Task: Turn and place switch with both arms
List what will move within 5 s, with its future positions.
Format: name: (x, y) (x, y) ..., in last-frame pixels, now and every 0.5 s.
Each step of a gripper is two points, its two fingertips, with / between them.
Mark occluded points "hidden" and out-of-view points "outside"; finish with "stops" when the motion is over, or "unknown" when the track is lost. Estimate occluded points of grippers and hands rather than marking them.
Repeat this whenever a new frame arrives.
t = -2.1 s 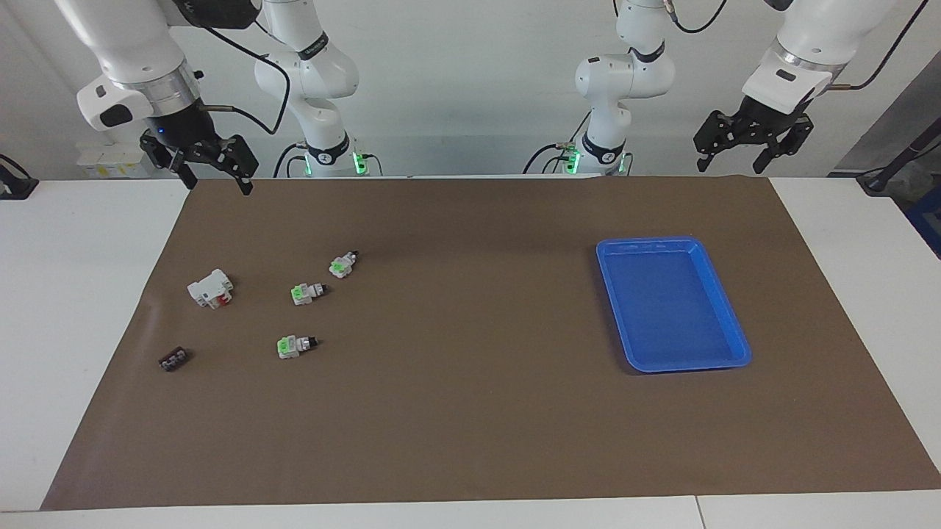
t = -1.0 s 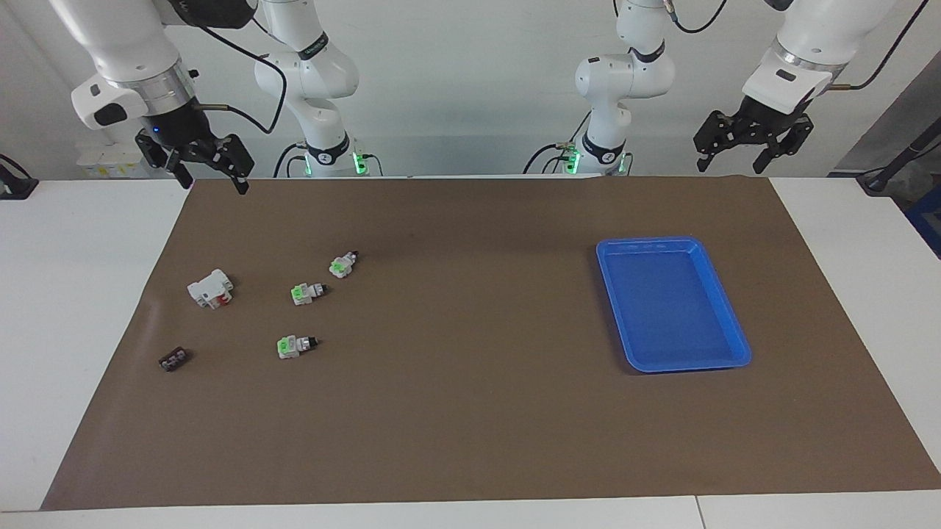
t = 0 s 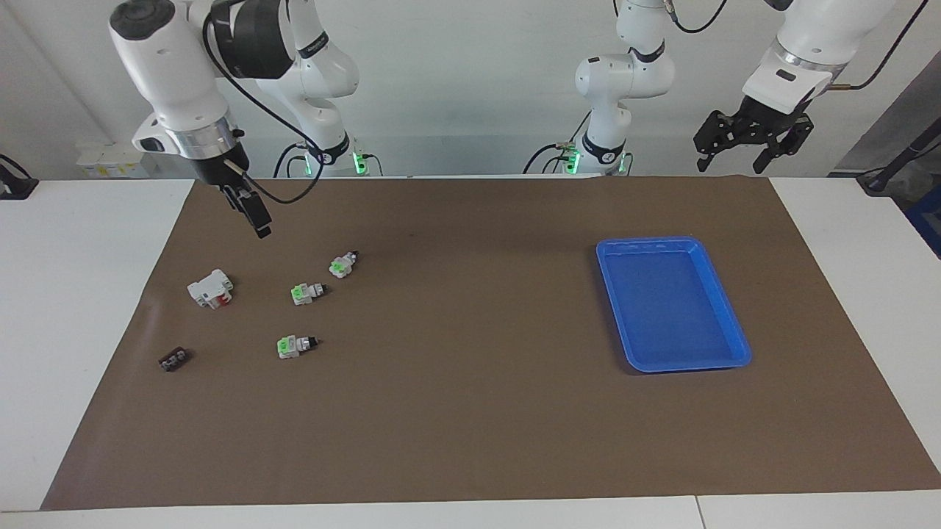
green and white rotary switch with black knob: (343, 264) (343, 264) (343, 264) (343, 264) (343, 264) (350, 260) (392, 238) (461, 205) (525, 186) (547, 183) (553, 179)
robot's right gripper: (238, 207)/(263, 233) (307, 220)/(321, 251) (335, 240)/(349, 269) (336, 248)/(352, 274) (334, 254)/(347, 277) (342, 261)/(348, 273) (389, 239)/(394, 252) (461, 207)/(466, 221) (526, 184)/(529, 199) (540, 186)/(544, 200) (549, 180)/(552, 195)

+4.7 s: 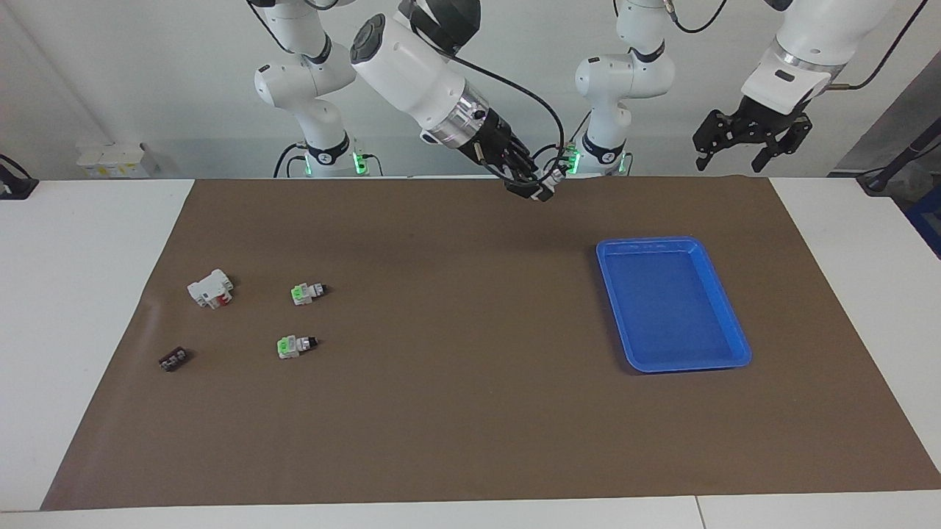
robot's left gripper: (703, 166)/(756, 167) (691, 162)/(742, 170) (669, 164)/(714, 183) (627, 156)/(673, 180) (626, 167)/(663, 183) (605, 164)/(630, 182) (585, 161)/(603, 181) (578, 159)/(588, 175) (579, 164)/(587, 178) (575, 164)/(583, 177) (575, 165)/(580, 173)

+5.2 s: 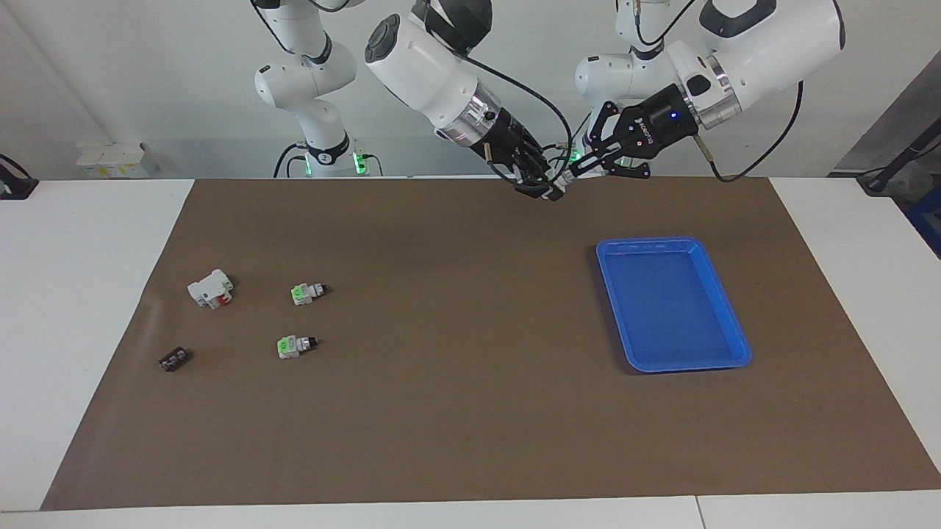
green and white rotary switch with black knob: (560, 179) (560, 178) (560, 175) (559, 174) (559, 172) (559, 172) (559, 172) (556, 170) (576, 184) (603, 219) (628, 250)
robot's left gripper: (576, 167)/(579, 172) (576, 165)/(578, 170) (575, 163)/(578, 166) (575, 160)/(578, 162) (575, 159)/(577, 160) (575, 158)/(577, 157) (576, 158)/(576, 156) (573, 155)/(574, 154) (593, 170)/(594, 168) (623, 210)/(624, 208) (642, 242)/(644, 241)
robot's right gripper: (557, 181)/(559, 197) (556, 179)/(559, 195) (556, 177)/(559, 192) (556, 174)/(559, 189) (555, 173)/(558, 188) (555, 171)/(558, 186) (555, 171)/(558, 186) (553, 169)/(557, 192) (508, 152)/(517, 186) (453, 160)/(464, 188) (361, 185)/(387, 202)

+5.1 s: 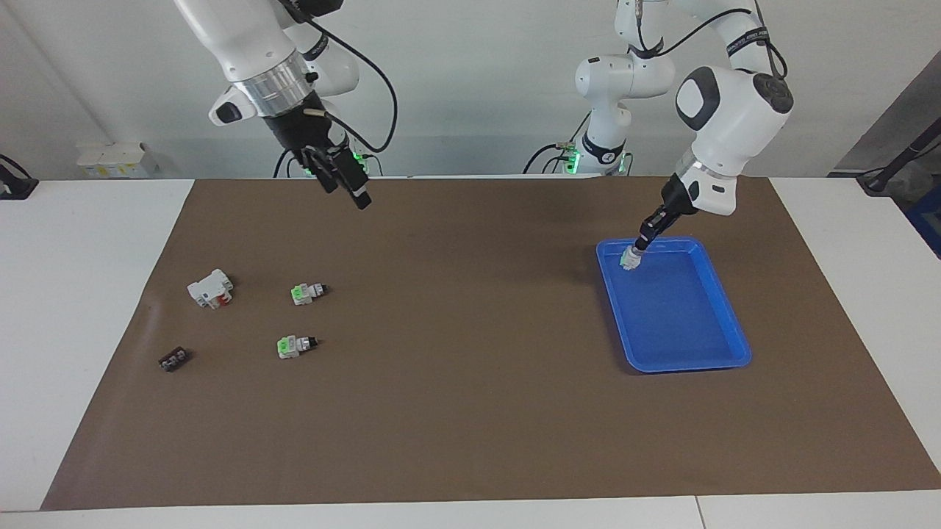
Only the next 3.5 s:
green and white rotary switch with black knob: (632, 256) (635, 273) stops
robot's left gripper: (643, 247)/(645, 245) (645, 265)/(648, 264) (639, 266)/(661, 260) (657, 244)/(699, 249) (685, 188)/(737, 196) (705, 178)/(761, 183) (706, 176)/(762, 180) (697, 167)/(752, 171)
robot's right gripper: (333, 191)/(364, 206) (232, 206)/(280, 212) (217, 200)/(269, 207) (197, 199)/(249, 206) (200, 195)/(251, 203) stops

